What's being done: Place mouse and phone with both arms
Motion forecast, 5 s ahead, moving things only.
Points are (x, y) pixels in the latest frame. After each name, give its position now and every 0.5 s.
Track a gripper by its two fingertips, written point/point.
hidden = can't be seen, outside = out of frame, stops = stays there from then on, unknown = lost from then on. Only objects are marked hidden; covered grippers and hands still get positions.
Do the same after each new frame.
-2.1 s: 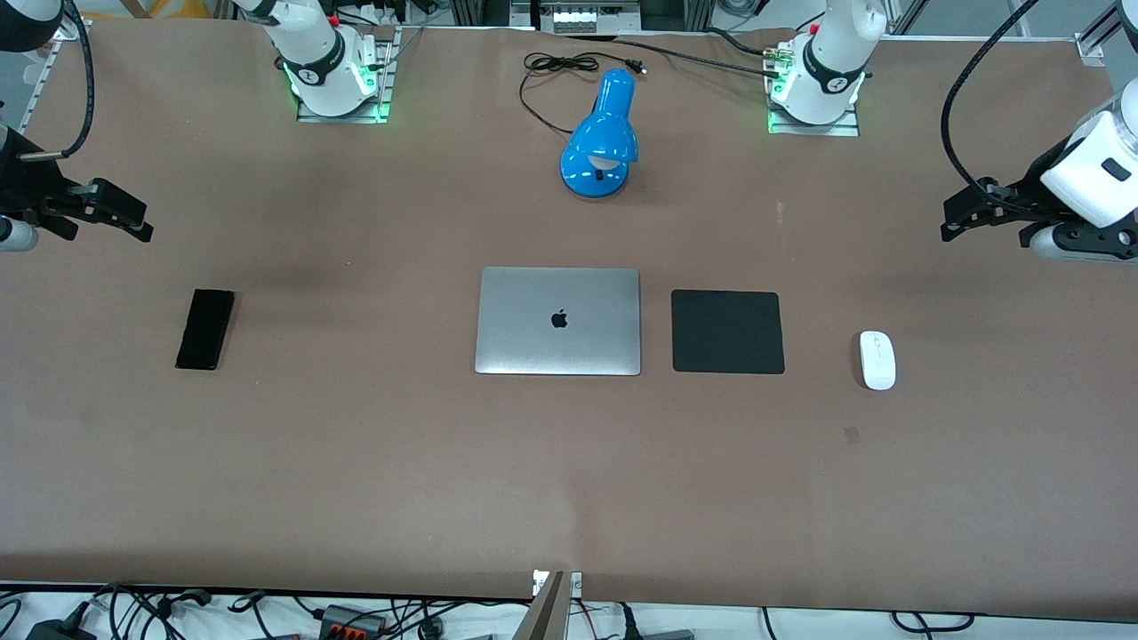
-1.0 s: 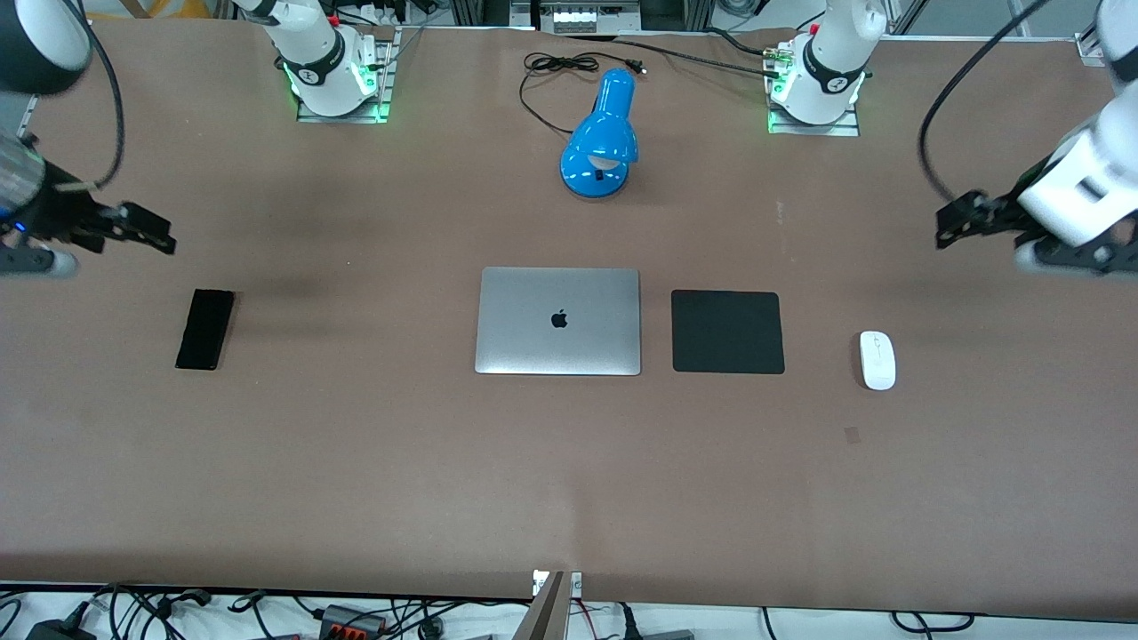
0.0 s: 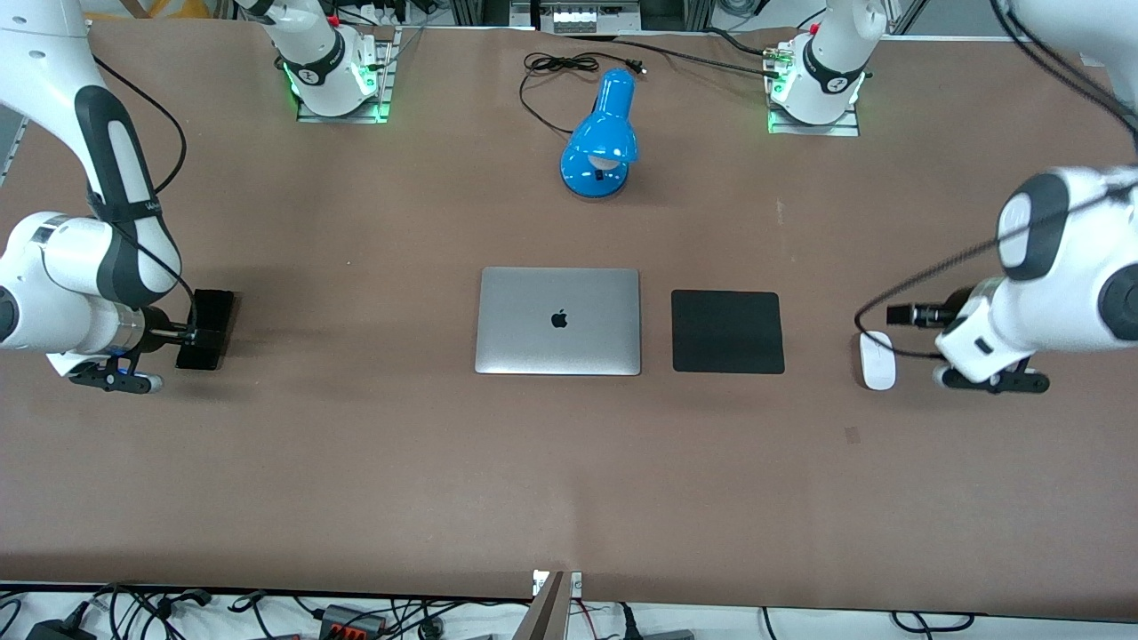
black phone: (204, 329) (204, 329) (204, 329) (204, 329) (204, 329) (206, 327) (210, 327) (249, 335) (344, 348) (381, 340) (414, 331)
white computer mouse: (877, 359) (877, 359) (877, 359) (877, 359) (877, 359) (869, 357) (806, 337) (737, 333) stops
robot's left gripper: (893, 319)/(952, 322) (866, 376)/(916, 377) (861, 373)/(909, 375) (855, 367)/(901, 369) (861, 370)/(892, 372) (870, 372)/(902, 375) (768, 338)/(802, 342) (722, 348)/(753, 350) (714, 341)/(744, 342) (710, 337)/(747, 339) (718, 340)/(766, 341)
robot's right gripper: (172, 330)/(218, 339) (174, 340)/(219, 348) (178, 342)/(224, 349) (177, 339)/(222, 347) (178, 336)/(220, 344) (182, 334)/(219, 340) (176, 334)/(214, 340) (232, 348)/(273, 347) (322, 361)/(359, 359) (363, 352)/(401, 352) (391, 342)/(430, 345)

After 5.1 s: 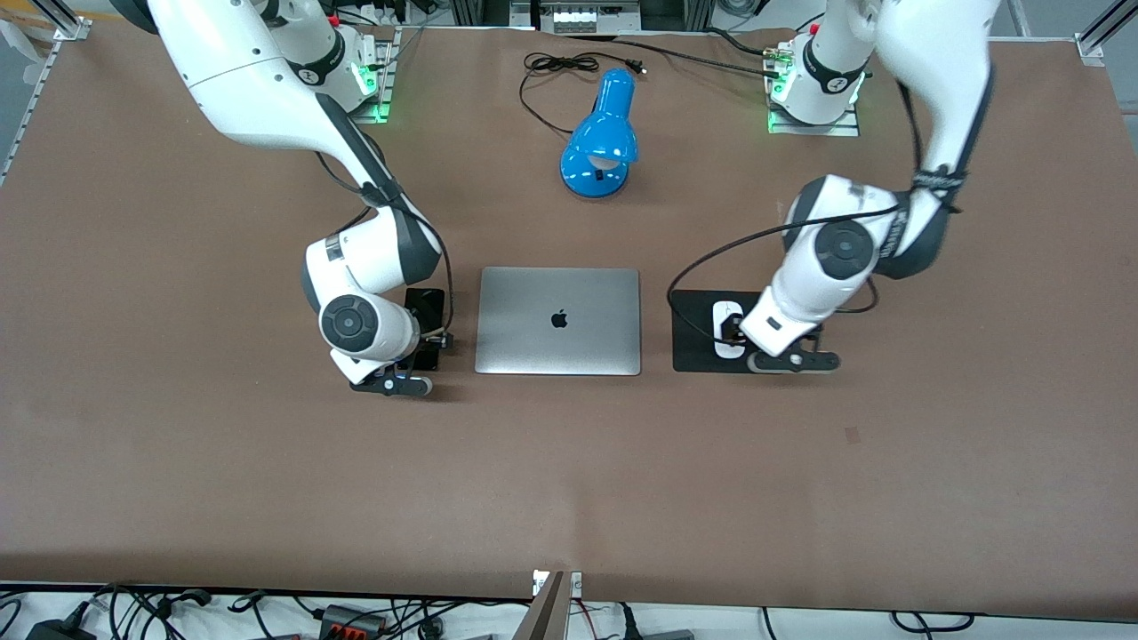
robot's left gripper: (733, 341)/(782, 341) (810, 348)/(869, 348) (886, 310)/(955, 316) (906, 313)/(972, 317) (940, 268)/(1008, 270) (929, 265)/(997, 268) stops
robot's right gripper: (398, 339)/(436, 342) (405, 336)/(443, 338) (411, 335)/(448, 337) (394, 348)/(443, 353) (323, 353)/(380, 357) (227, 348)/(291, 353) (85, 321)/(158, 322) (63, 283)/(138, 286) (84, 247)/(156, 248) stops

